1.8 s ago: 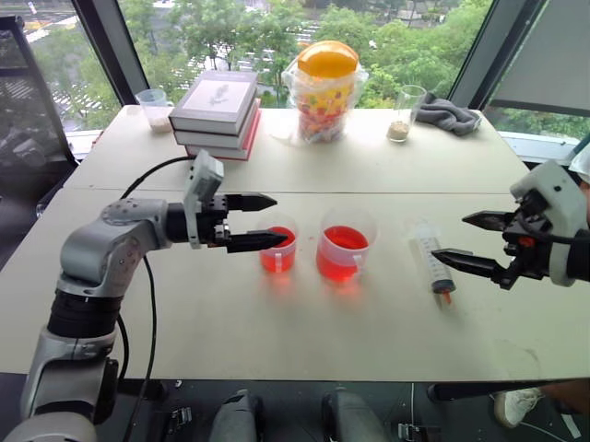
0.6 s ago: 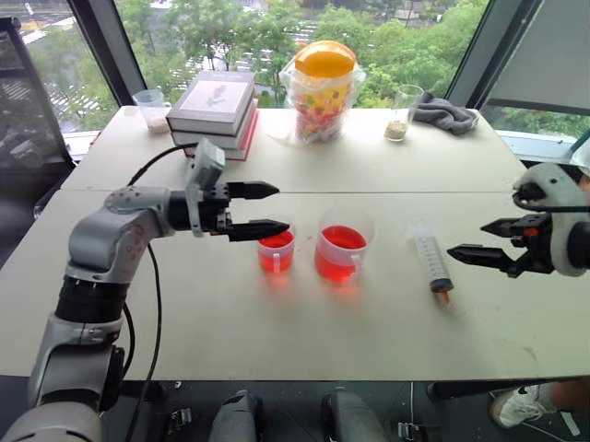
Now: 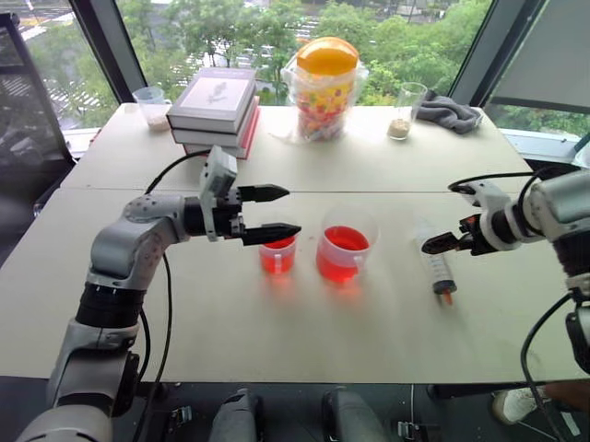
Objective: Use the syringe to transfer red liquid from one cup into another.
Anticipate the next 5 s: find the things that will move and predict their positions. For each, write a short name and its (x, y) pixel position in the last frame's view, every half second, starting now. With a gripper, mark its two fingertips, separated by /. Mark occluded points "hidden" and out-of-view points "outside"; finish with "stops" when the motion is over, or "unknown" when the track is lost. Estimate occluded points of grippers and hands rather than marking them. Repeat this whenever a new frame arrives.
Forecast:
clear plastic syringe with orange tip: (432, 260) (432, 260) (437, 244) (382, 114) (364, 159) (347, 205) (344, 213) (342, 213) (342, 215) (345, 211) (346, 209)
left gripper: (290, 192)/(301, 228) (288, 194)/(302, 230) (289, 193)/(302, 230) (290, 180)/(301, 216) (316, 172)/(324, 211) (342, 163)/(346, 206) (348, 169)/(350, 213) (350, 169)/(356, 210) (359, 177)/(360, 185) (361, 172)/(364, 177) (362, 167)/(365, 171)
right gripper: (429, 242)/(421, 249) (417, 242)/(410, 246) (415, 224)/(407, 229) (383, 92)/(362, 95) (371, 138)/(347, 144) (360, 184)/(331, 193) (358, 193)/(328, 201) (355, 192)/(325, 202) (354, 193)/(324, 201) (358, 191)/(327, 199) (359, 193)/(328, 201)

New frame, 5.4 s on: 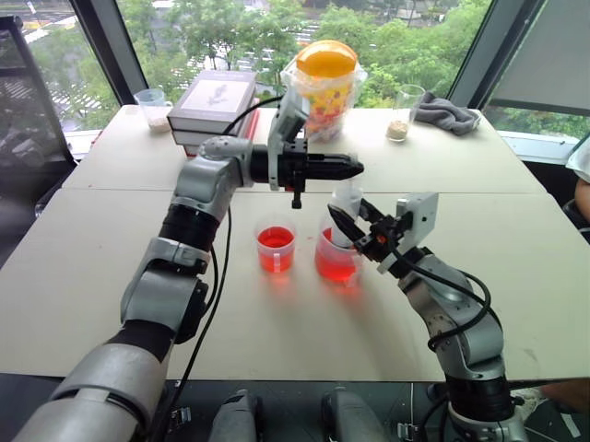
clear plastic syringe with orange tip: (346, 210) (343, 188) (339, 161) (296, 163) (277, 183) (280, 184) (278, 184) (272, 182) (275, 174) (287, 155) (334, 182)
left gripper: (361, 165)/(364, 168) (323, 159)/(328, 172) (274, 154)/(283, 178) (246, 136)/(259, 161) (252, 116)/(265, 140) (275, 117)/(282, 129) (282, 124)/(285, 128) (278, 124)/(280, 129) (267, 118)/(272, 129) (248, 133)/(258, 159) (248, 163)/(261, 196)
right gripper: (358, 197)/(327, 204) (355, 176)/(323, 184) (351, 149)/(318, 159) (306, 151)/(275, 163) (284, 169)/(257, 183) (287, 169)/(261, 183) (285, 165)/(259, 179) (279, 156)/(252, 171) (282, 147)/(254, 160) (296, 131)/(266, 141) (335, 160)/(313, 167)

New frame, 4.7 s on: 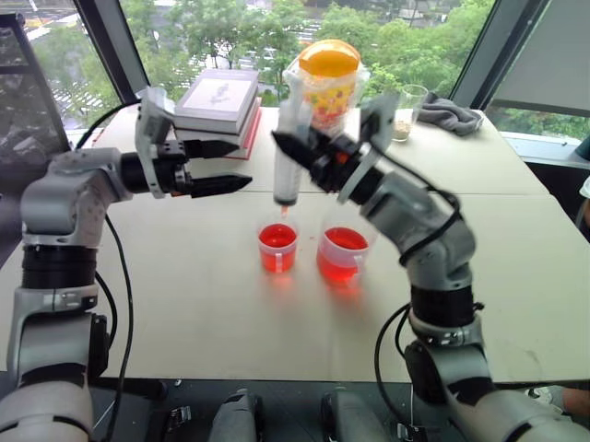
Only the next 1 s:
clear plastic syringe with orange tip: (291, 147) (363, 206) (435, 264)
left gripper: (240, 146)/(253, 179) (254, 174)/(266, 208) (268, 203)/(280, 238)
right gripper: (301, 125)/(272, 133) (358, 183)/(340, 189) (415, 240)/(408, 246)

